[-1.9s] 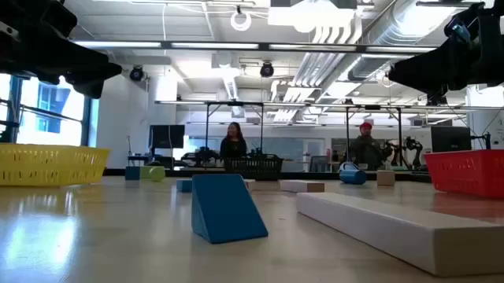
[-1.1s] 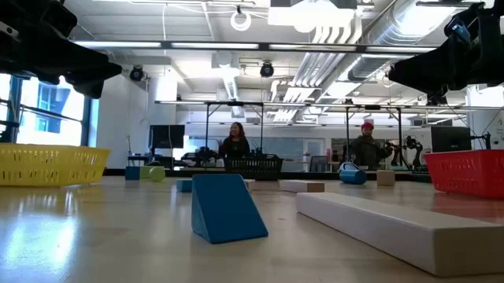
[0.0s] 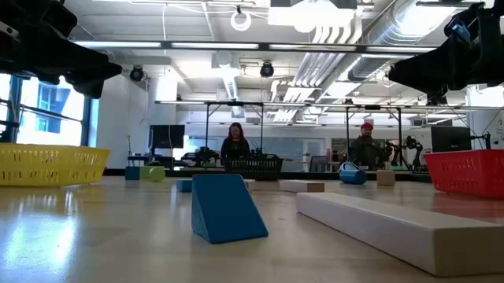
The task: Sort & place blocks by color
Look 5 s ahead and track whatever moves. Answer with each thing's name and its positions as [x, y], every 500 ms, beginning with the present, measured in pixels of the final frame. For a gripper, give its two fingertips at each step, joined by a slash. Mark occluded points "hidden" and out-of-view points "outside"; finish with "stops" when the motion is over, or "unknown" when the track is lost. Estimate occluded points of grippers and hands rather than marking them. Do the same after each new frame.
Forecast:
robot's left gripper: [119, 68]/[108, 60] [119, 68]/[108, 60] [119, 68]/[108, 60] [119, 68]/[108, 60] [122, 69]/[113, 61] [122, 69]/[114, 62] [122, 69]/[114, 62] [122, 69]/[114, 62] [122, 69]/[114, 62] [126, 70]/[119, 63] [133, 70]/[126, 54]

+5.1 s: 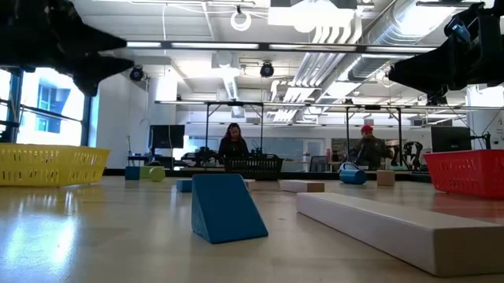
small blue block: [188, 186] [188, 186] [188, 186] [188, 186] [188, 186] [188, 186] [188, 186] [192, 174] [169, 155] [107, 126] [58, 102]
robot's left gripper: [134, 57]/[128, 40] [145, 15]/[144, 1] [180, 42]/[185, 33] [213, 97]/[219, 93] [215, 138]/[223, 135] [207, 171]/[215, 171] [202, 188]/[209, 191] [201, 185]/[203, 187] [164, 143]/[164, 144] [100, 122]/[100, 122] [52, 132]/[51, 133]

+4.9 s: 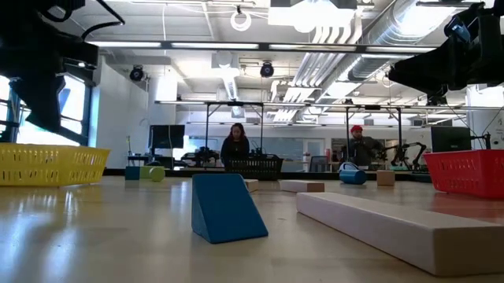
robot's left gripper: [57, 130]/[56, 130] [48, 139]/[47, 141] [51, 140]/[49, 143] [62, 134]/[61, 135] [125, 108]/[127, 105] [156, 82]/[158, 76] stops
robot's right gripper: [394, 68]/[389, 77] [394, 68]/[389, 77] [393, 64]/[389, 80] [394, 31]/[391, 48] outside/[396, 16] [355, 3]/[353, 20] [313, 38]/[318, 50] [290, 90]/[302, 101] [289, 146]/[305, 153] [285, 166]/[302, 173] [291, 194]/[308, 196]

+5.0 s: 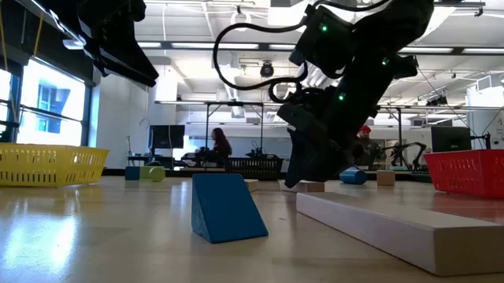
flat natural wood block: [302, 186] [311, 181] [320, 175] [354, 136] [421, 132] [484, 144] hidden hidden hidden hidden hidden
robot's left gripper: [156, 83]/[158, 77] [156, 83]/[158, 77] [156, 83]/[158, 78] [159, 86]/[163, 83] [160, 91]/[165, 89] [160, 96]/[165, 94] [160, 100]/[166, 97] [158, 107]/[167, 102] [159, 118]/[170, 113] [157, 124]/[169, 121] [163, 143]/[176, 140]
robot's right gripper: [291, 194]/[308, 196] [305, 199]/[313, 200] [311, 176]/[318, 177] [340, 136]/[348, 137] [412, 124]/[420, 122] [490, 158]/[501, 155] [501, 165]/outside [474, 144]/[495, 139] [449, 127]/[468, 123] [439, 127]/[457, 123] [429, 126]/[446, 121]

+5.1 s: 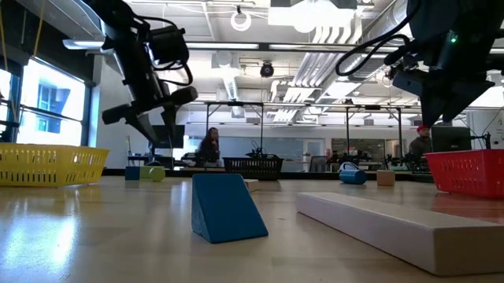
green cylinder block: [157, 174] [157, 174] [157, 174] [157, 174] [157, 174] [159, 174] [180, 164] [225, 131] [237, 112] [245, 125] [243, 144]
robot's left gripper: [159, 146]/[172, 142] [153, 149]/[168, 145] [149, 158]/[164, 155] [147, 171]/[163, 170] [144, 182]/[159, 182] [149, 181]/[157, 181] [176, 170]/[183, 170] [224, 134]/[229, 132] [233, 120]/[236, 119] [241, 133]/[244, 132] [239, 151]/[243, 150]
robot's right gripper: [427, 126]/[445, 121] [417, 121]/[431, 115] [409, 119]/[422, 113] [408, 119]/[421, 113] [409, 120]/[422, 115] [406, 122]/[420, 118] [396, 123]/[411, 120] [389, 122]/[405, 121] [382, 123]/[399, 122] [380, 125]/[398, 124] [374, 124]/[391, 123]

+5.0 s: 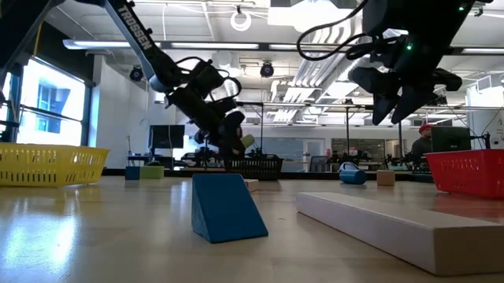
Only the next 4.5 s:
small natural wood block: [386, 178] [386, 178] [386, 178] [386, 178] [386, 178] [386, 178] [387, 171] [389, 151] [414, 127] [438, 122]
robot's left gripper: [239, 151]/[243, 150] [238, 152]/[245, 151] [237, 124]/[245, 121] [225, 109]/[230, 105] [230, 106]/[232, 100] [231, 104]/[233, 98] [226, 107]/[229, 105] [212, 115]/[216, 116] [201, 121]/[206, 123] [195, 123]/[201, 125]
robot's right gripper: [374, 124]/[391, 123] [373, 124]/[390, 123] [381, 141]/[395, 138] [372, 149]/[381, 147] [378, 155]/[384, 153] [383, 178]/[389, 174] [387, 184]/[390, 182] [384, 155]/[388, 154] [414, 126]/[419, 127] [455, 131]/[462, 131]

